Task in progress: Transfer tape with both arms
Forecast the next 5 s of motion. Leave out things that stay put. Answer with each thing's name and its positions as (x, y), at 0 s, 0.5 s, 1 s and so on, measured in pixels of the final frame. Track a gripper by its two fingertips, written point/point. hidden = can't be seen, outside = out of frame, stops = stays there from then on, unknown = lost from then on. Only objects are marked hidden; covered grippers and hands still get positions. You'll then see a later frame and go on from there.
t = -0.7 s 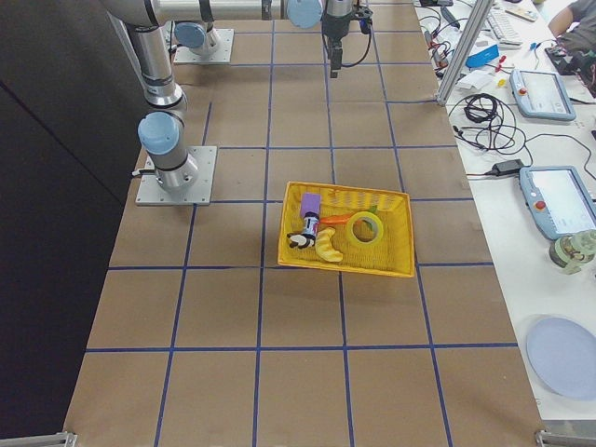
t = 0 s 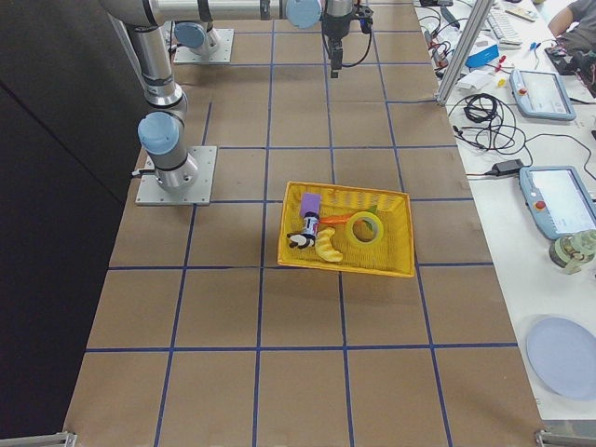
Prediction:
yellow tape roll: (364, 230) (364, 230) (364, 230) (364, 230) (364, 230) (362, 231) (358, 182) (347, 130) (331, 95) (327, 93) (323, 91)
right gripper: (334, 77)/(334, 72) (356, 115)/(355, 107) (366, 153)/(364, 144) (367, 192)/(364, 182) (367, 231)/(363, 220) (367, 225)/(366, 219) (361, 174)/(360, 169) (348, 121)/(347, 115) (333, 87)/(333, 81) (335, 81)/(335, 75) (337, 76)/(337, 70)

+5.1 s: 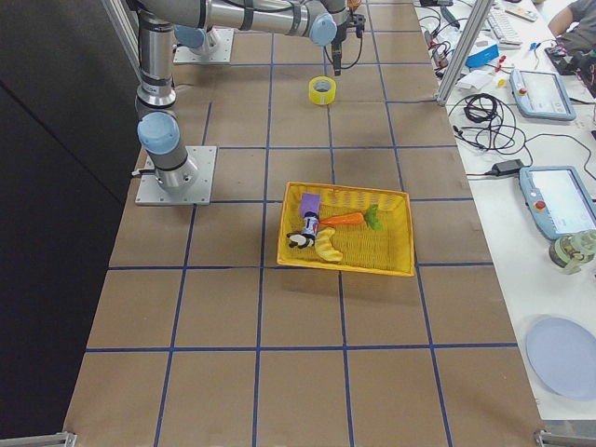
yellow tape roll: (322, 90) (322, 90) (322, 90) (322, 89) (321, 79) (320, 73) hidden hidden hidden hidden hidden
right gripper: (337, 75)/(337, 68) (334, 78)/(334, 71) (331, 82)/(331, 74) stops
left gripper: outside outside outside (321, 88)/(321, 79) (321, 75)/(321, 68) (320, 68)/(320, 62) outside outside outside outside outside

